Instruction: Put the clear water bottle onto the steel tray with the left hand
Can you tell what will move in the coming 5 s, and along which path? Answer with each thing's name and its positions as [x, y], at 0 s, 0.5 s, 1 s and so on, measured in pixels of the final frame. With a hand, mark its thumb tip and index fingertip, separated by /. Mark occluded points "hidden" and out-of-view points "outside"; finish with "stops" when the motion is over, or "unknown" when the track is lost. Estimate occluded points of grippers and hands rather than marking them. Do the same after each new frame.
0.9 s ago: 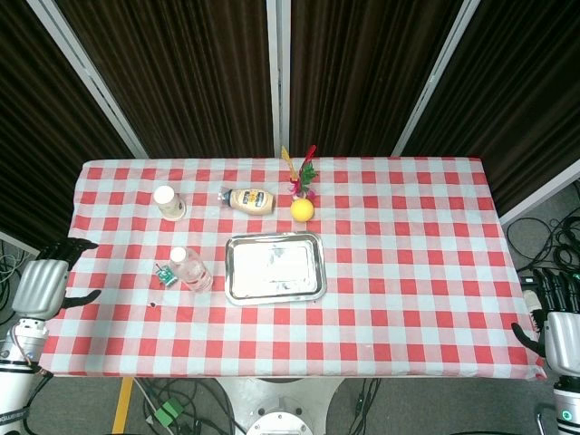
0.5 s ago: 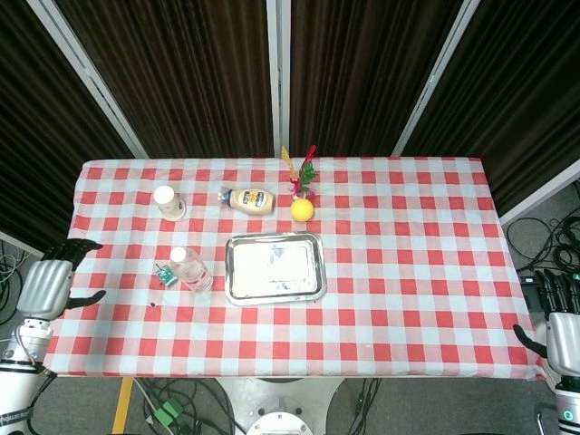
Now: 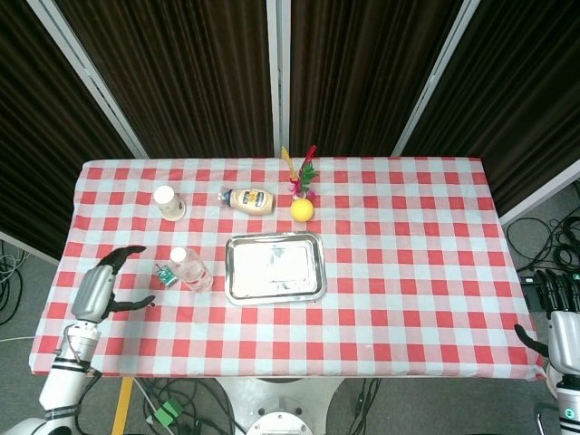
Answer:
clear water bottle: [191, 270] [191, 270] [194, 269] [193, 269] [193, 266] [197, 219] [194, 209] [197, 223] [186, 199] [227, 223] [252, 251]
left hand: [154, 296]/[145, 247] [181, 288]/[164, 244] [201, 288]/[185, 243] [209, 281]/[198, 246] [207, 268]/[198, 246] [212, 222]/[201, 198] [212, 214]/[201, 188] [213, 227]/[203, 201] [204, 204]/[191, 178] [244, 227]/[230, 195] [268, 255]/[257, 228]

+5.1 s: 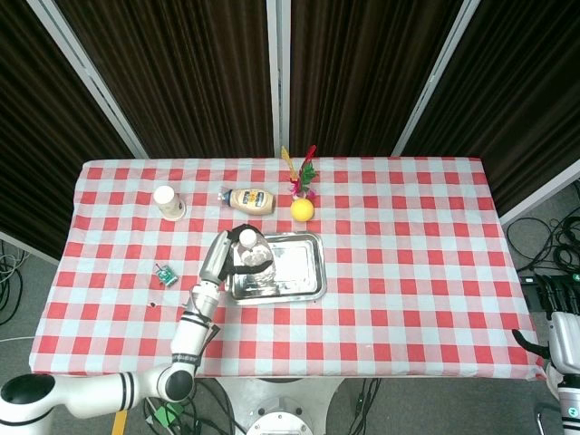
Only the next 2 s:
left hand: [272, 261]/[262, 236] [274, 266]/[266, 241] [276, 271]/[267, 225] [268, 257]/[253, 198] [227, 227]/[207, 160]

